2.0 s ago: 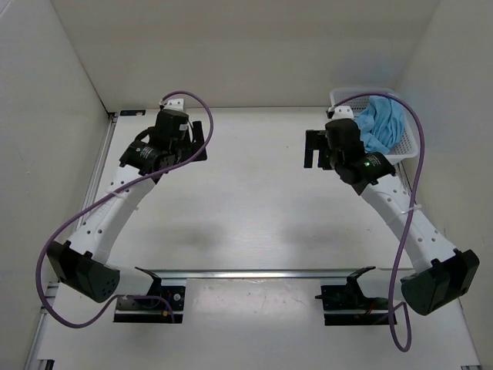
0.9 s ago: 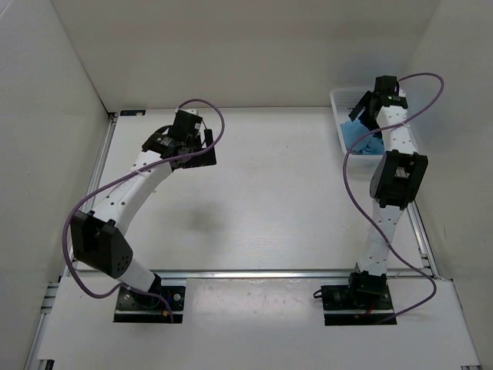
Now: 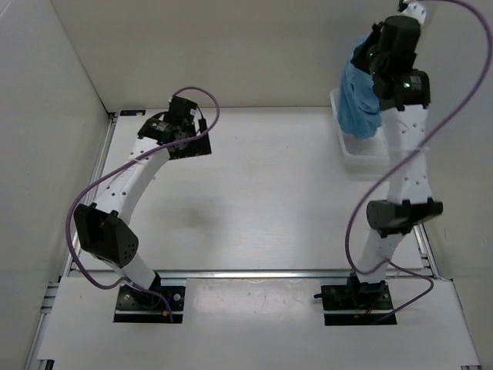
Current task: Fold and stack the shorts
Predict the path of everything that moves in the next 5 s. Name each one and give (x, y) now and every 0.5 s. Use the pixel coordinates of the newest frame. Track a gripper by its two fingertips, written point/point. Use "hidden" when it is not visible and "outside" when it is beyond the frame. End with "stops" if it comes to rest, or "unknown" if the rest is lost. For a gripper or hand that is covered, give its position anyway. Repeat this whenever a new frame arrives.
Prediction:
blue drawstring shorts: (364, 92) (256, 180) (242, 209) (241, 210) (236, 202) (245, 191) (252, 186) (251, 172) (247, 174) (249, 200) (250, 203)
robot's left gripper: (178, 157)/(204, 152) (134, 150)/(159, 137) (174, 239)/(196, 227) (194, 256)/(203, 247) (197, 192)/(197, 192) (193, 188)/(214, 178) (217, 247)/(240, 241) (205, 171)/(209, 170) (160, 149)/(164, 147) (183, 156)/(207, 149) (175, 196)/(197, 186)
robot's right gripper: (359, 51)/(359, 51) (294, 103)/(312, 105) (293, 185)/(303, 186) (256, 236)/(278, 233) (258, 196)/(258, 196) (293, 155)/(293, 155) (304, 193)/(304, 193) (310, 173)/(310, 173) (342, 123)/(342, 123) (290, 143)/(316, 145) (311, 209)/(316, 211)

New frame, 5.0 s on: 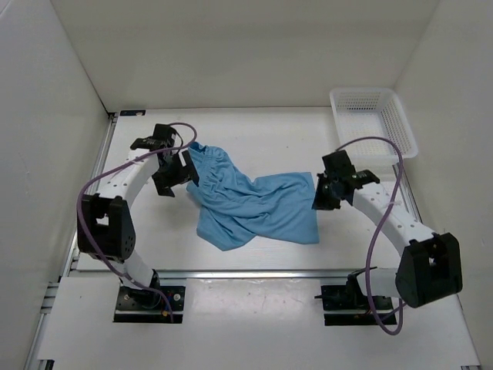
blue drawstring shorts: (250, 203) (250, 201) (244, 186) (233, 165) (246, 173) (248, 174) (248, 173) (245, 173) (243, 174) (251, 167) (254, 182)
robot's left gripper: (176, 194)/(197, 185) (196, 188)/(196, 188) (196, 162)/(196, 162) (181, 98)/(181, 98) (188, 178)/(188, 178) (182, 155)/(202, 146) (195, 151)/(196, 150) (188, 142)/(188, 142) (184, 149)/(185, 149) (184, 144)/(185, 143) (184, 174)/(196, 166)
robot's right gripper: (313, 206)/(315, 207) (302, 232)/(318, 246) (304, 231)/(304, 231) (306, 111)/(306, 111) (322, 197)/(322, 197) (325, 197)/(325, 197) (284, 174)/(310, 176) (203, 226)/(223, 215) (199, 218)/(202, 217) (280, 197)/(280, 197) (308, 193)/(311, 193)

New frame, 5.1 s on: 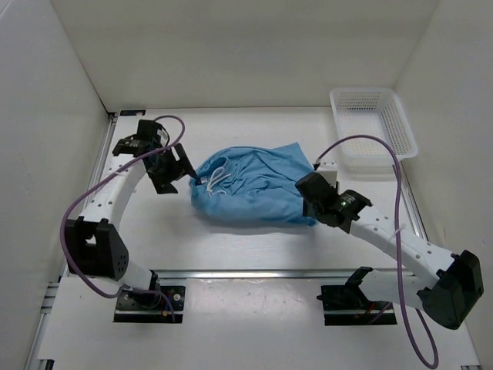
blue drawstring shorts: (254, 187) (254, 195) (258, 195) (262, 191) (250, 158) (250, 190) (250, 191) (250, 187) (255, 181) stops
robot's left gripper: (179, 190)/(198, 177) (184, 198)/(190, 195) (199, 228)/(215, 223) (210, 207)/(211, 206) (183, 138)/(184, 138) (186, 205)/(203, 196) (191, 245)/(208, 236) (207, 229)/(207, 229) (208, 191)/(208, 191) (212, 179)/(224, 175) (203, 183)/(226, 178)
robot's right gripper: (310, 206)/(324, 206) (309, 213)/(309, 213) (305, 228)/(317, 245) (313, 230)/(313, 230) (324, 132)/(324, 132) (324, 203)/(324, 203) (323, 202)/(323, 202) (324, 202)/(324, 202) (325, 201)/(325, 201) (324, 196)/(324, 196) (323, 197)/(323, 197)

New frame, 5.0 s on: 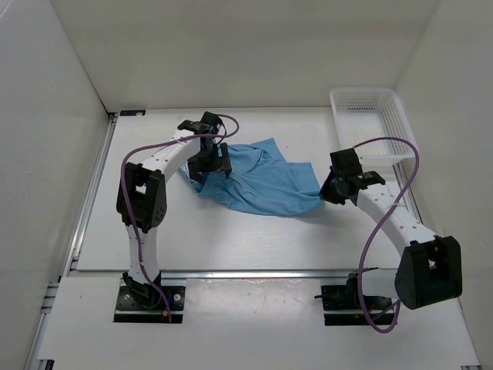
blue drawstring shorts: (254, 179) (254, 179) (251, 181) (254, 191) (253, 192) (253, 192) (253, 192) (253, 191) (252, 182) (243, 156) (248, 149)
robot's left gripper: (203, 182)/(226, 177) (218, 170)/(218, 170) (191, 194)/(191, 194) (193, 224)/(208, 218) (190, 226)/(208, 212) (195, 241)/(206, 223) (197, 234)/(206, 218) (200, 225)/(205, 218) (195, 197)/(195, 196) (177, 132)/(178, 130) (146, 117)/(147, 116)
robot's right gripper: (323, 197)/(323, 197) (322, 197)/(322, 197) (329, 197)/(329, 197) (331, 216)/(331, 216) (329, 214)/(329, 214) (327, 213)/(327, 213) (327, 213)/(327, 213) (327, 213)/(327, 213) (326, 211)/(326, 211) (341, 158)/(341, 158) (395, 135)/(395, 135)

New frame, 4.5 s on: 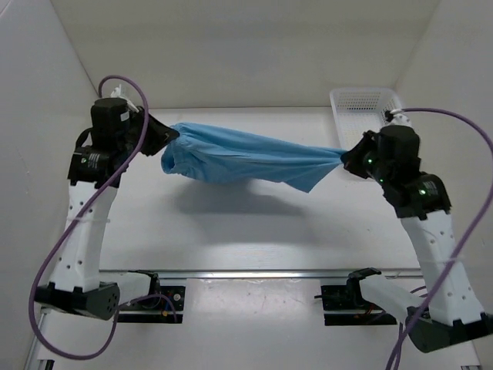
blue drawstring shorts: (243, 156) (249, 149) (254, 141) (268, 111) (251, 161) (243, 183) (243, 181) (242, 180) (245, 188) stops
robot's left gripper: (175, 132)/(176, 131) (146, 116)/(147, 115) (182, 85)/(183, 84) (177, 64)/(178, 63) (178, 189)/(188, 180) (166, 195)/(180, 183) (172, 236)/(186, 221) (180, 209)/(181, 208) (173, 214)/(179, 209) (156, 182)/(174, 168) (163, 176)/(181, 163)
robot's right gripper: (344, 156)/(344, 156) (397, 133)/(397, 133) (379, 97)/(379, 97) (375, 68)/(375, 68) (316, 208)/(337, 214) (313, 201)/(331, 208) (300, 216)/(317, 225) (302, 214)/(302, 214) (313, 224)/(314, 225) (309, 183)/(317, 186) (284, 143)/(296, 147)

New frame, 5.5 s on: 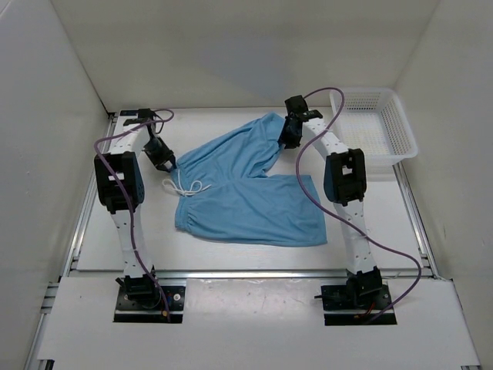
robot's left gripper: (170, 171)/(174, 168) (171, 167)/(171, 167) (171, 160)/(171, 160) (171, 158)/(171, 158) (171, 158)/(171, 158) (170, 158)/(170, 158) (170, 158)/(170, 158) (170, 158)/(170, 158) (174, 141)/(174, 141) (172, 149)/(189, 137) (168, 204)/(186, 190)
robot's right gripper: (281, 146)/(285, 147) (289, 147)/(289, 147) (281, 136)/(290, 141) (277, 136)/(286, 142) (284, 139)/(292, 144) (292, 145)/(294, 147) (292, 145)/(304, 152) (292, 149)/(292, 149) (319, 143)/(319, 143) (309, 139)/(321, 147) (307, 191)/(326, 203)

